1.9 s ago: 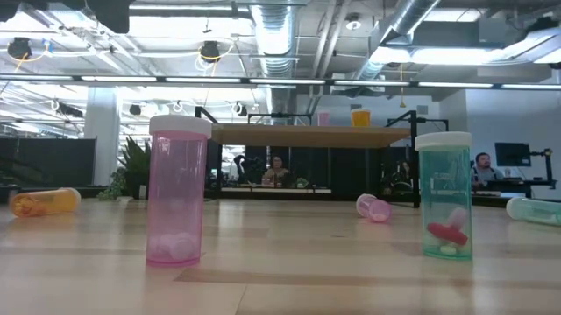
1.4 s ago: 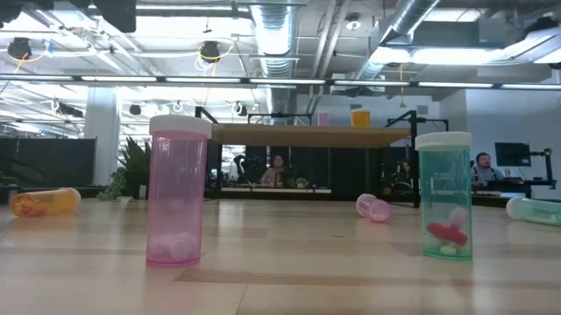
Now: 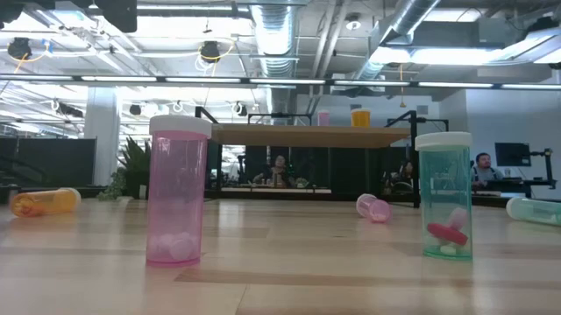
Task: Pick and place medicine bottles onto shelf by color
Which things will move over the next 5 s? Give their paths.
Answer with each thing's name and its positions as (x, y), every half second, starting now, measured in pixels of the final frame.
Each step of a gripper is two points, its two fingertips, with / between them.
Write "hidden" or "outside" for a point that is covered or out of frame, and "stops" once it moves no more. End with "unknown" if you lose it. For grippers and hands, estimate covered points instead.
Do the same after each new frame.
orange pill bottle with white cap: hidden hidden hidden hidden hidden (527, 100) (421, 101) (378, 93) (372, 107) (371, 114) (371, 115)
robot's right gripper: outside outside outside outside outside (507, 76)/(531, 91) (406, 76)/(423, 90) (371, 78)/(385, 88) (361, 92)/(374, 99) (365, 101)/(378, 109) (365, 102)/(377, 109)

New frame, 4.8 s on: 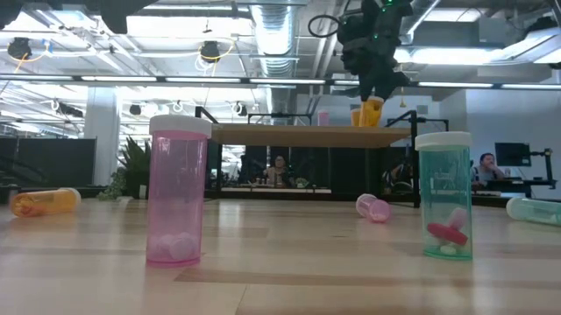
robot's left gripper: outside outside outside outside outside outside outside outside (173, 4)/outside stops
robot's right gripper: (365, 102)/(377, 109) (365, 102)/(377, 109) (365, 102)/(377, 109) (364, 102)/(377, 109) (363, 102)/(376, 110) (363, 102)/(379, 111) (373, 84)/(392, 97) (369, 20)/(381, 41) (360, 21)/(366, 43) stops

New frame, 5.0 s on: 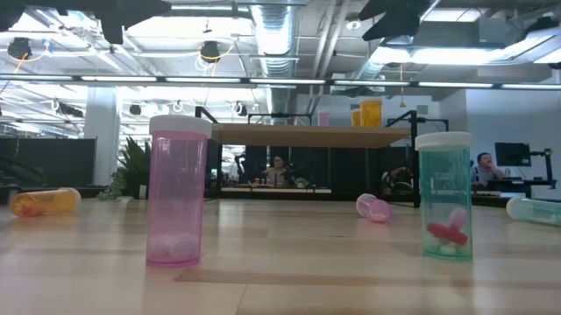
robot's left gripper: (173, 6)/outside (174, 7)/outside outside outside (244, 1)/outside (192, 12)/outside (214, 108)/(167, 64) (207, 140)/(156, 102) (210, 149)/(160, 114) (213, 149)/(167, 117) (206, 144)/(178, 124)
robot's right gripper: (358, 18)/(364, 39) (367, 24)/(373, 46) (384, 42)/(391, 68) (420, 39)/(432, 78) (428, 53)/(438, 92) outside/(426, 36) outside/(429, 37) stops

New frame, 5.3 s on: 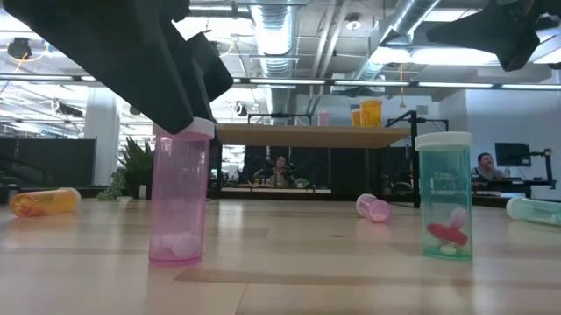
pink pill bottle with white cap: (180, 190) (245, 123) (325, 87) (320, 84) (325, 80) (329, 97) (333, 115) (328, 117) stops
robot's left gripper: (201, 142)/(179, 128) (267, 88)/(261, 76) (328, 74)/(329, 70) (321, 70)/(324, 68) (327, 70)/(330, 67) (330, 88)/(333, 85) (334, 105)/(337, 103) (328, 108)/(331, 107) stops
robot's right gripper: outside/(428, 39) outside/(432, 42) (441, 15)/(433, 62) (401, 53)/(401, 80) (404, 62)/(405, 81) (412, 66)/(412, 84) stops

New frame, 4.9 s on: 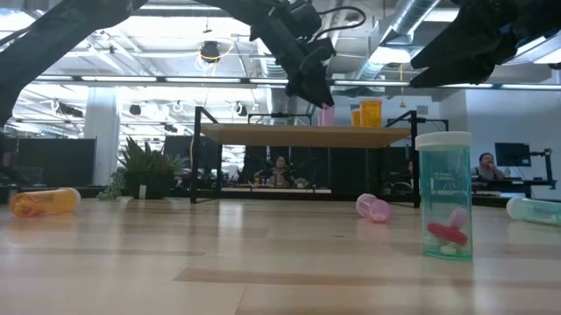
robot's left gripper: (328, 109)/(332, 105) (329, 106)/(334, 103) (321, 73)/(329, 69) (357, 41)/(363, 30) (386, 75)/(398, 60) (391, 107)/(403, 93) (341, 58)/(346, 40) (335, 51)/(336, 34) (330, 68)/(331, 53) stops
robot's right gripper: (412, 65)/(413, 85) (411, 65)/(413, 85) (412, 66)/(413, 86) (412, 68)/(413, 87) (419, 78)/(424, 97) (422, 80)/(429, 102) (408, 76)/(419, 103) (361, 111)/(379, 139) (342, 169)/(371, 185) (355, 198)/(394, 208) (371, 218)/(407, 223)

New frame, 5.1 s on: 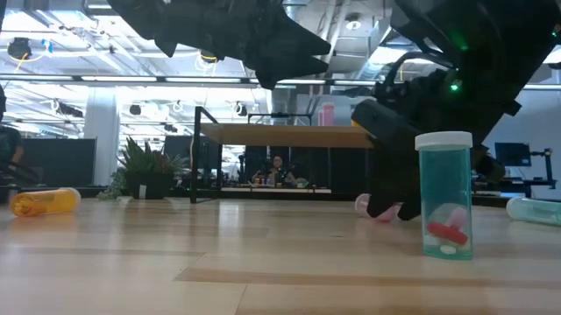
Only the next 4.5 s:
pink pill bottle with white cap: (378, 208) (388, 208) hidden hidden (381, 30) (378, 25) (375, 20) stops
robot's left gripper: (328, 67)/(329, 50) (328, 67)/(327, 48) (335, 57)/(334, 36) (351, 0)/outside outside outside (362, 20)/outside (361, 18)/(361, 0) (361, 16)/(361, 4) (363, 11)/(362, 1)
robot's right gripper: (373, 218)/(406, 223) (396, 216)/(410, 218) (412, 135)/(421, 138) (413, 52)/(419, 59) (398, 6)/(397, 16) (389, 26)/(385, 40) stops

